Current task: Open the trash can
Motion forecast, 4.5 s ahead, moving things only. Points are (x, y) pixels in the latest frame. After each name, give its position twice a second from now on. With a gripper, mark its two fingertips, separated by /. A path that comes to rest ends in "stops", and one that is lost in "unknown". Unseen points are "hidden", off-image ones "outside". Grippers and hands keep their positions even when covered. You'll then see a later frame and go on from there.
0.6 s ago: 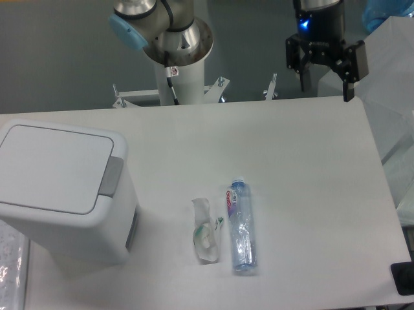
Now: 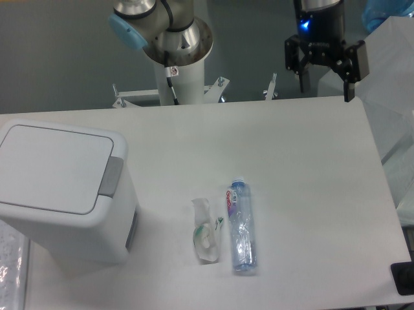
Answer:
white trash can lid: (54, 169) (54, 169) (54, 169) (54, 169) (54, 169) (54, 169) (54, 169) (54, 169) (46, 163) (6, 139)
gripper: (349, 98)/(308, 90) (331, 120)/(284, 115) (282, 154)/(229, 153) (213, 182)/(162, 183) (179, 188)/(129, 189) (170, 188)/(121, 189) (167, 188)/(118, 188) stops

